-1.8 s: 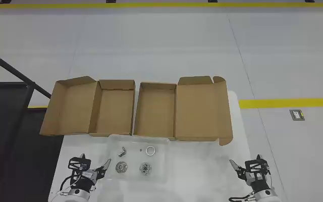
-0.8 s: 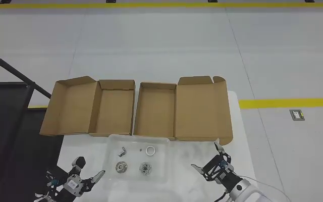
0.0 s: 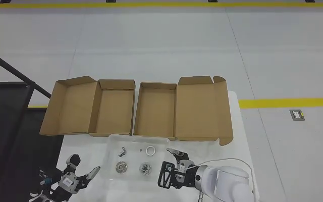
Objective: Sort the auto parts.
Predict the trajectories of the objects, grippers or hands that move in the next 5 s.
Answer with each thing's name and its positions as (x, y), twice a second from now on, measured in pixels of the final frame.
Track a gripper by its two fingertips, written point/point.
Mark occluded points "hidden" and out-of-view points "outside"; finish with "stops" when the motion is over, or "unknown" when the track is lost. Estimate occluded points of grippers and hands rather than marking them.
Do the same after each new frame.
flanged metal cylinder: (145, 169) (145, 169) (145, 169) (145, 169) (145, 169) (145, 169) (145, 169) (145, 169) hidden hidden (133, 149)
robot's right gripper: (162, 186)/(171, 147) (161, 188)/(170, 149) (146, 167)/(153, 134) (146, 169)/(152, 136) (145, 171)/(148, 139) (146, 177)/(146, 147) (148, 179)/(147, 150) (149, 179)/(146, 153) (146, 173)/(144, 160) (138, 172)/(137, 158) (134, 155)/(135, 140)

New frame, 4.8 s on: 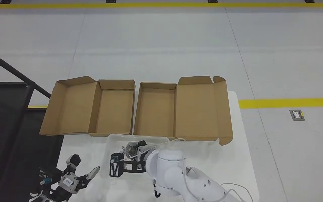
flanged metal cylinder: (132, 150) (134, 147) (138, 105) (146, 107) (154, 109) (161, 112) (162, 116) (157, 123) hidden hidden hidden
robot's right gripper: (133, 159)/(134, 144) (134, 155)/(135, 140) (134, 109)/(141, 98) (146, 110)/(154, 102) (147, 113)/(155, 106) (158, 114)/(168, 110) (158, 120)/(170, 115) (152, 122)/(176, 112) (146, 120)/(168, 106) (134, 124)/(153, 104) (132, 132)/(149, 107)

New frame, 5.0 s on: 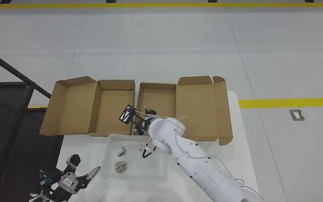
robot's right gripper: (132, 132)/(149, 107) (142, 152)/(148, 122) (139, 163)/(136, 132) (139, 166)/(136, 137) (141, 164)/(139, 147) (146, 162)/(146, 147) (147, 164)/(146, 150) (145, 168)/(142, 152) (143, 163)/(142, 148) (145, 159)/(146, 144) (146, 157)/(148, 143)

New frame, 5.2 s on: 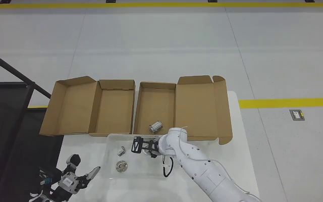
white ring: (148, 150) (148, 150) (146, 153) (144, 156) (144, 156) (144, 156) (143, 156) (135, 150) (124, 143) (133, 124) (143, 110)
robot's right gripper: (147, 156)/(150, 142) (148, 161)/(149, 147) (146, 167)/(143, 153) (143, 157)/(144, 143) (143, 158)/(144, 144) (145, 157)/(145, 146) (145, 151)/(145, 151) (134, 152)/(134, 151) (122, 144)/(122, 144) (137, 122)/(137, 121) (144, 101)/(144, 101)

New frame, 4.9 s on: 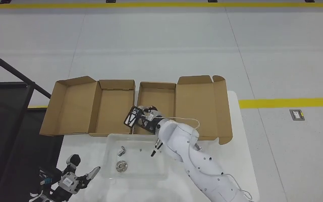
white ring: (141, 110) (150, 111) (160, 111) (166, 110) hidden (166, 110) stops
robot's left gripper: (76, 156)/(101, 171) (76, 156)/(101, 171) (76, 156)/(101, 171) (76, 156)/(101, 171) (69, 153)/(97, 168) (78, 158)/(107, 183) (91, 152)/(118, 176) (93, 153)/(118, 177) (104, 148)/(122, 176) (109, 146)/(124, 176) (112, 143)/(124, 174)
robot's right gripper: (140, 110)/(140, 110) (160, 96)/(160, 96) (164, 109)/(164, 109) (160, 111)/(166, 106) (146, 101)/(152, 95) (140, 100)/(146, 94) (144, 126)/(161, 106) (142, 135)/(163, 106) (151, 161)/(171, 129) (166, 159)/(194, 132) (166, 159)/(194, 132)

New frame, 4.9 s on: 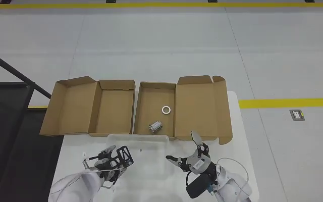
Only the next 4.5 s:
small metal elbow joint: (122, 151) hidden hidden hidden hidden hidden hidden hidden (114, 132) (106, 119)
robot's left gripper: (111, 145)/(124, 176) (120, 142)/(129, 164) (119, 143)/(127, 162) (121, 145)/(128, 160) (122, 145)/(129, 158) (120, 147)/(127, 159) (125, 152)/(126, 154) (129, 155)/(130, 158) (114, 132)/(116, 135) (109, 125)/(111, 127)

